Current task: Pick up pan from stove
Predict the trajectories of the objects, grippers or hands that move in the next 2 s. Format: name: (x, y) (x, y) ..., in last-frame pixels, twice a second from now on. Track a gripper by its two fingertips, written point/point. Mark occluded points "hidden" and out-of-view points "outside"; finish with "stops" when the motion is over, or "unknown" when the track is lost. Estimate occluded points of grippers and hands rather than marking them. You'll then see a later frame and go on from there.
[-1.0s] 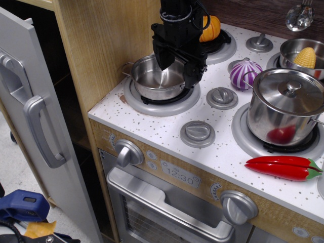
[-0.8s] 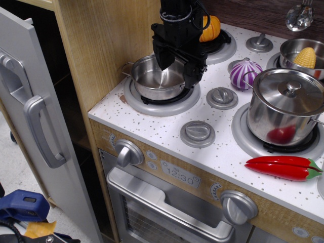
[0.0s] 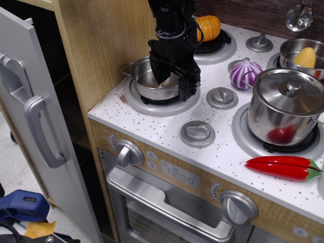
small empty steel pan: (159, 77) (159, 77) (154, 80) (157, 71) (161, 61)
black robot gripper: (159, 84)/(183, 101) (162, 89)/(179, 104) (167, 95)/(174, 102) (170, 86)/(177, 92) (174, 77)/(180, 83)

